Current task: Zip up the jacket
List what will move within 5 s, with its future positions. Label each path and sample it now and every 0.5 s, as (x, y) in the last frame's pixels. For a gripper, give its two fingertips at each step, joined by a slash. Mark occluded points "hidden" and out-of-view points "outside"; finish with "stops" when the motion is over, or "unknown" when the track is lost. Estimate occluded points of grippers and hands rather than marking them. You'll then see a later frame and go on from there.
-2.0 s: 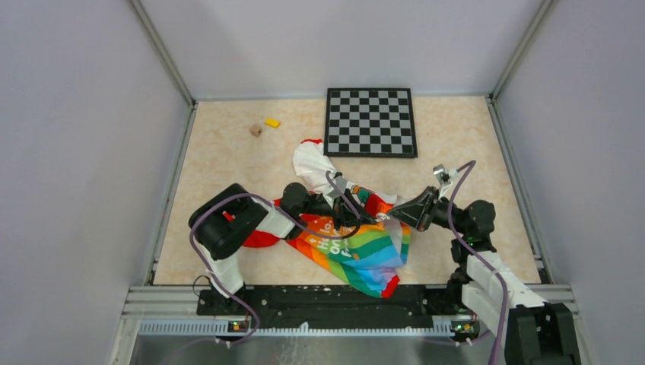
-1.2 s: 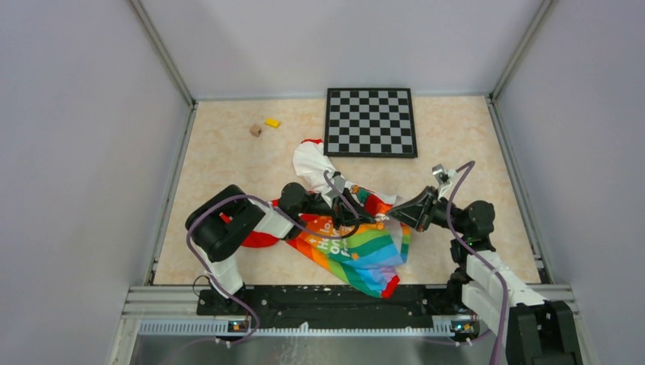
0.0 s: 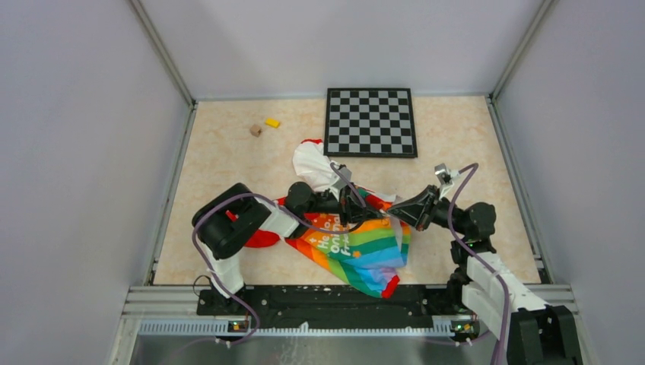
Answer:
robot's left gripper: (383, 216)/(383, 216) (385, 216)/(385, 216) (384, 213)/(384, 214) (374, 198)/(375, 209) (376, 213)/(375, 220) (370, 214)/(370, 227) (372, 220)/(371, 225) (377, 223)/(377, 224) (382, 221)/(382, 221) stops

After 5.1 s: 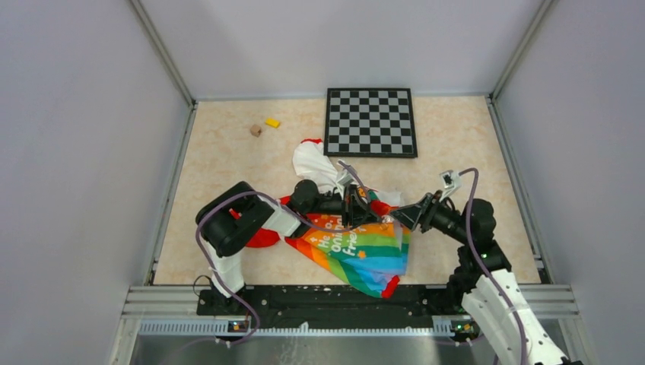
robot's left gripper: (382, 220)/(382, 220) (383, 216)/(383, 216) (383, 216)/(383, 216) (367, 198)/(372, 202) (375, 219)/(381, 217) (382, 219)/(386, 217) (386, 220)/(388, 219) (389, 218)/(390, 218) (390, 217)/(390, 217) (382, 216)/(382, 216) (384, 221)/(384, 221)
robot's right gripper: (390, 211)/(397, 209) (391, 222)/(393, 221) stops

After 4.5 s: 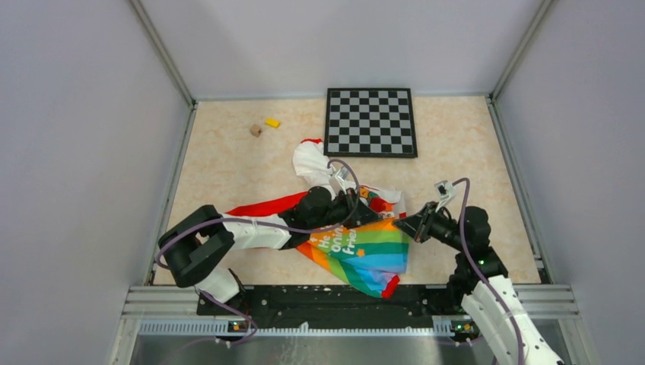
robot's left gripper: (381, 217)/(381, 217) (384, 221)/(384, 221) (386, 221)/(386, 221) (386, 221)/(386, 221) (386, 221)/(386, 221) (382, 210)/(382, 210) (370, 216)/(370, 216) (377, 217)/(377, 217) (379, 218)/(379, 218) (380, 219)/(380, 219) (364, 216)/(364, 216)
robot's right gripper: (393, 221)/(393, 221) (392, 222)/(392, 222) (390, 222)/(391, 222) (390, 219)/(390, 219) (389, 217)/(390, 217) (394, 209)/(394, 209) (393, 211)/(393, 211) (386, 213)/(390, 212) (383, 218)/(386, 217) (385, 213)/(385, 213) (401, 207)/(401, 207)

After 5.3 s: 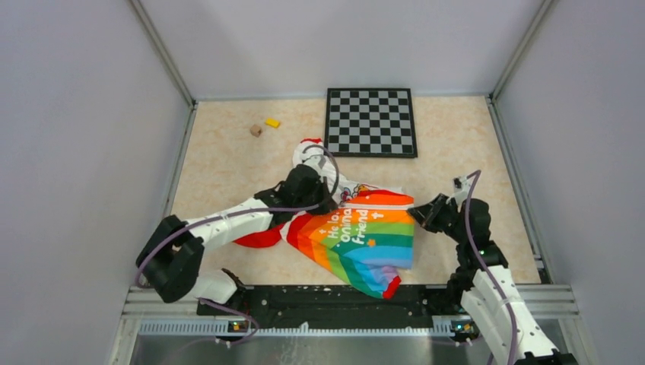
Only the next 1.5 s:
robot's left gripper: (336, 206)/(336, 206) (293, 205)/(293, 205) (265, 187)/(291, 181) (199, 122)/(232, 130)
robot's right gripper: (410, 209)/(410, 209) (412, 213)/(412, 213) (402, 194)/(425, 198) (470, 134)/(504, 131)

